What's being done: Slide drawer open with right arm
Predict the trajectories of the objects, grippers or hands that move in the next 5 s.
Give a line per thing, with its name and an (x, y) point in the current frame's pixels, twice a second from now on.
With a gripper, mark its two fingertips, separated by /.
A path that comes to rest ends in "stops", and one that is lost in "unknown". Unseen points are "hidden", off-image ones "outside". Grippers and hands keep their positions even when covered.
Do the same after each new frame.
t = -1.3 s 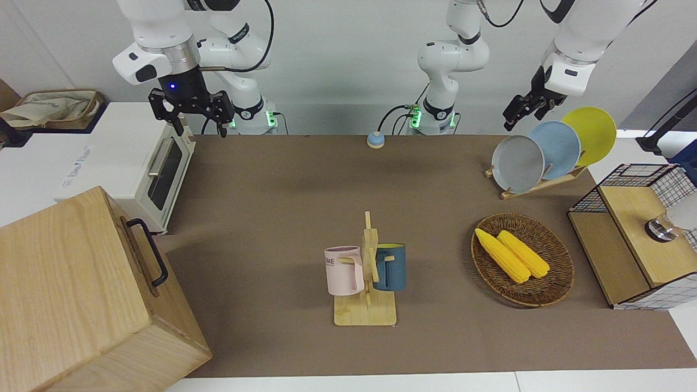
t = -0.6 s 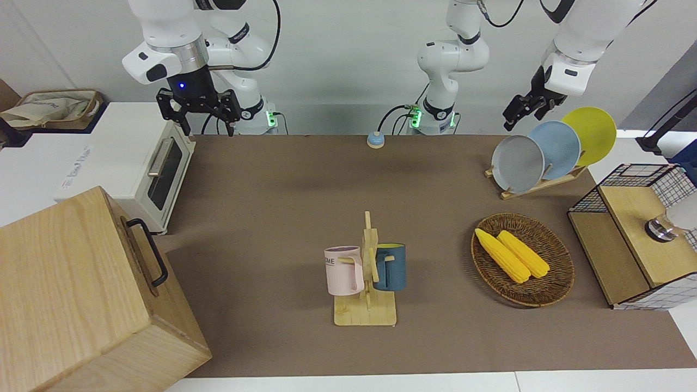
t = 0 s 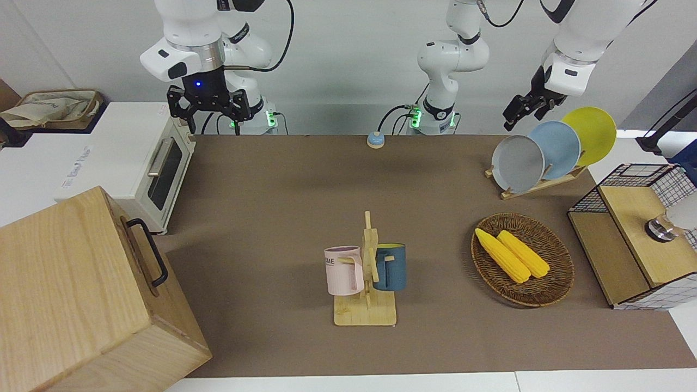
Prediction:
wooden drawer with black handle: (83, 292) (83, 292) (83, 292) (83, 292) (83, 292) (83, 292) (83, 292) (83, 292) (87, 290) (104, 281) (131, 268)
robot's right gripper: (198, 130)/(240, 135) (206, 141)/(244, 152) (210, 154)/(241, 169) (212, 182)/(235, 201) (194, 204)/(217, 225) (172, 222)/(195, 242) (151, 240)/(174, 258) (131, 254)/(152, 268) (139, 258)/(149, 265) (156, 249)/(165, 257) (187, 233)/(195, 241)

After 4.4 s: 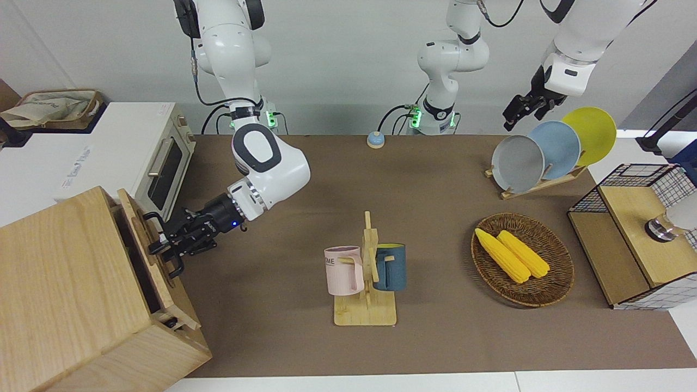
wooden drawer with black handle: (98, 284) (126, 270) (152, 257) (172, 247) (185, 240) (191, 237) (196, 234) stops
small green box: hidden hidden (173, 235) (195, 223) (209, 216) (215, 213) (221, 210) stops
robot's right gripper: (152, 251)/(162, 259) (180, 236)/(188, 244) (213, 219)/(220, 227) (236, 206)/(243, 214) (258, 192)/(263, 200) (266, 175)/(276, 193) (282, 159)/(293, 179) (288, 150)/(300, 171) (289, 138)/(312, 153) (261, 121)/(296, 132) (217, 112)/(256, 116)

